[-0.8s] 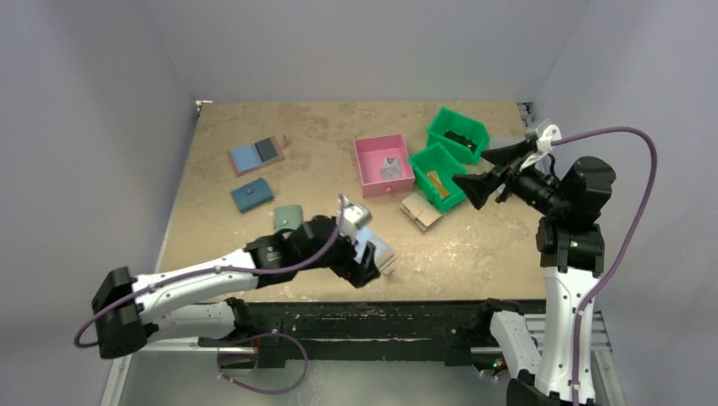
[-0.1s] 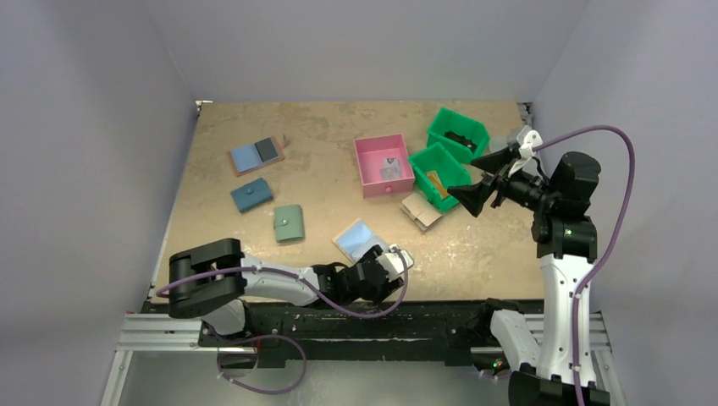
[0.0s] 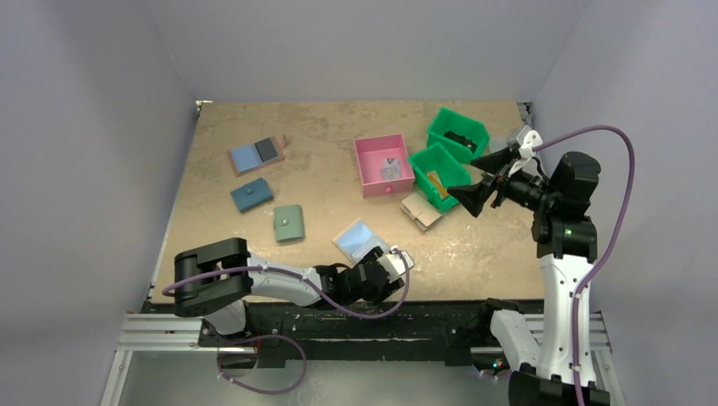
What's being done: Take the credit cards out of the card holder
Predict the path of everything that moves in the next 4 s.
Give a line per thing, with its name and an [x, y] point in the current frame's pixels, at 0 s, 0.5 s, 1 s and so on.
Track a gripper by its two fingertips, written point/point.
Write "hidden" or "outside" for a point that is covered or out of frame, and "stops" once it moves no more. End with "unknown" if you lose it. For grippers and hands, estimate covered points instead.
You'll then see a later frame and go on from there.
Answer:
light blue open card holder: [362, 244] [338, 227] [313, 209] [318, 188] [326, 158] [324, 151] stops
sage green snap wallet: [288, 223] [281, 221] [275, 219] stops
robot's left gripper: [379, 265]/[391, 283] [386, 266]/[388, 269] [352, 224]/[354, 225] [338, 162]/[340, 163] [336, 129]/[347, 131] [304, 113]/[331, 109] [276, 160]/[305, 154] [285, 187]/[310, 184] [286, 194]/[311, 191]
robot's right gripper: [450, 186]/[473, 160] [449, 187]/[472, 160] [449, 187]/[471, 160] [448, 190]/[470, 164] [447, 197]/[469, 175] [458, 184]/[486, 169] [480, 154]/[516, 153] stops

